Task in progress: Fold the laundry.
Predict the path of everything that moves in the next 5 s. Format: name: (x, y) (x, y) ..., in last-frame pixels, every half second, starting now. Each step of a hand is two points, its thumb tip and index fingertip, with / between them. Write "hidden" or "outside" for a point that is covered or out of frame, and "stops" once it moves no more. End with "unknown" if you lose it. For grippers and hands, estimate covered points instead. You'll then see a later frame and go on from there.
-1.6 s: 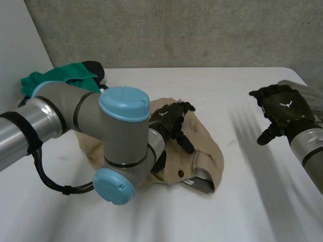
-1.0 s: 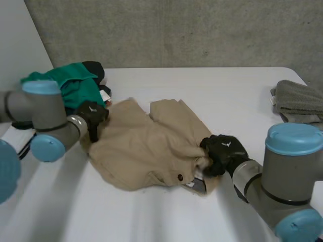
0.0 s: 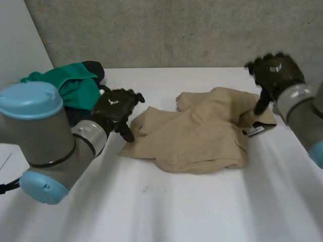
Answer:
tan shorts: (199, 131) (199, 110) (199, 93) (194, 80) (182, 49) (184, 155) (177, 178) (177, 173) (177, 168) (182, 171) (199, 165)
left robot hand: (131, 140)/(143, 100) (123, 107)/(132, 82) (118, 75)/(124, 62) (117, 47)/(122, 34) (107, 63)/(112, 50) (129, 208)/(140, 195) (141, 141)/(164, 108) (137, 133)/(148, 115) (120, 154)/(131, 130) (120, 238)/(138, 204) (138, 181)/(149, 166)
right robot hand: (257, 112)/(246, 66) (262, 95)/(251, 63) (264, 75)/(253, 55) (260, 44)/(249, 26) (253, 44)/(248, 30) (247, 180)/(237, 170) (240, 196)/(228, 185) (243, 187)/(227, 172) (243, 183)/(226, 165) (250, 189)/(236, 171) (266, 185)/(256, 172)

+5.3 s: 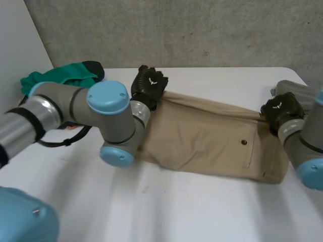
tan shorts: (209, 137) (207, 140) (227, 148) (208, 153) (201, 153) (200, 153) (206, 139) (246, 99) (299, 75) (300, 98) (300, 98)
left robot hand: (155, 105)/(166, 85) (160, 116)/(177, 76) (156, 116)/(174, 67) (159, 103)/(175, 51) (173, 106)/(194, 51) (189, 113)/(216, 56) (201, 127)/(238, 69) (208, 126)/(254, 62) (210, 112)/(253, 43) (205, 95)/(233, 29) (145, 76)/(156, 23)
right robot hand: (272, 130)/(262, 114) (264, 165)/(253, 127) (289, 144)/(277, 119) (228, 142)/(201, 100) (215, 158)/(186, 111) (220, 177)/(194, 130) (222, 161)/(204, 123) (258, 107)/(253, 82) (318, 78)/(315, 55) (322, 98)/(315, 72) outside

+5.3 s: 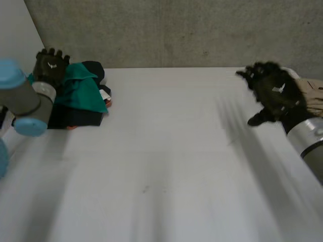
green towel: (67, 87) (133, 122) (199, 158) (199, 158) (201, 154) (190, 142) (181, 100) (184, 90) (181, 138) (181, 138) (178, 116)
left robot hand: (62, 90)/(68, 57) (121, 117)/(134, 78) (181, 145)/(200, 98) (153, 150)/(176, 111) (203, 171)/(224, 150) (184, 101)/(196, 78) (144, 63)/(149, 42) (111, 88)/(112, 62) (102, 137)/(113, 102) (87, 147)/(106, 120) (74, 112)/(86, 94)
right robot hand: (250, 123)/(237, 73) (257, 133)/(244, 84) (264, 144)/(251, 95) (246, 175)/(230, 131) (263, 190)/(247, 146) (241, 174)/(232, 137) (222, 117)/(217, 92) (238, 101)/(225, 71) (234, 159)/(211, 121) (227, 145)/(206, 121) (254, 120)/(237, 102)

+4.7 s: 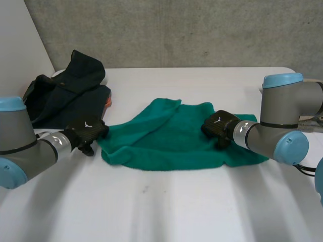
green towel: (181, 138) (177, 101) (187, 117) (187, 39) (187, 142) (191, 149) (194, 147) (194, 148) (189, 149) (185, 151) (187, 155)
left robot hand: (91, 153)/(106, 134) (63, 85)/(72, 68) (82, 88)/(90, 73) (75, 38)/(79, 25) (69, 169)/(87, 149) (106, 133)/(117, 116) (114, 115)/(129, 83) (114, 123)/(129, 83) (111, 127)/(127, 83) (131, 135)/(148, 91) (150, 152)/(163, 117)
right robot hand: (218, 146)/(204, 132) (278, 102)/(259, 82) (285, 88)/(273, 76) (287, 36)/(279, 21) (296, 161)/(281, 147) (277, 141)/(266, 126) (276, 129)/(264, 92) (290, 156)/(280, 132) (205, 162)/(203, 141) (177, 171)/(172, 141) (239, 179)/(224, 147)

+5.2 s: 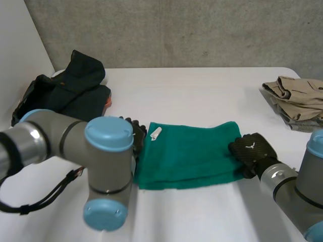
green towel: (188, 157) (183, 156) (182, 161) (181, 161) (179, 161) (207, 115) (261, 60) (312, 54) (310, 68) (308, 90) (308, 90)
left robot hand: (135, 159)/(144, 129) (118, 154)/(131, 103) (164, 128)/(177, 77) (168, 151)/(186, 107) (178, 136)/(209, 85) (182, 124)/(219, 67) (185, 116)/(225, 53) (188, 121)/(228, 58) (189, 127)/(230, 66) (192, 134)/(232, 76) (95, 38)/(98, 0)
right robot hand: (244, 172)/(231, 150) (169, 157)/(165, 139) (205, 145)/(193, 94) (204, 178)/(189, 136) (198, 197)/(176, 153) (222, 134)/(206, 100) (246, 68)/(239, 43) outside outside outside outside

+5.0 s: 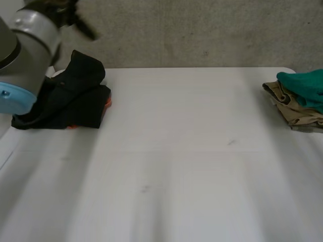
dark navy shorts: (65, 96) (65, 96) (128, 114) (157, 147) (160, 154) (203, 89) (217, 92) (210, 113) (211, 91) (195, 51) (189, 86)
left robot hand: (95, 38)/(98, 0) (74, 84)/(77, 61) (164, 136)/(178, 109) (129, 105)/(142, 59) (125, 112)/(135, 90) (123, 69)/(130, 38) (137, 105)/(139, 69) (133, 121)/(138, 93) (110, 71)/(119, 54) (107, 20)/(111, 15) (124, 98)/(131, 73)
right robot hand: outside (226, 140)/(205, 93) (254, 123)/(243, 71) (248, 145)/(237, 96) (222, 149)/(213, 124) (228, 52)/(221, 43) (217, 39)/(208, 31) (238, 57)/(225, 48) (284, 48)/(267, 43) outside (239, 62)/(232, 55)

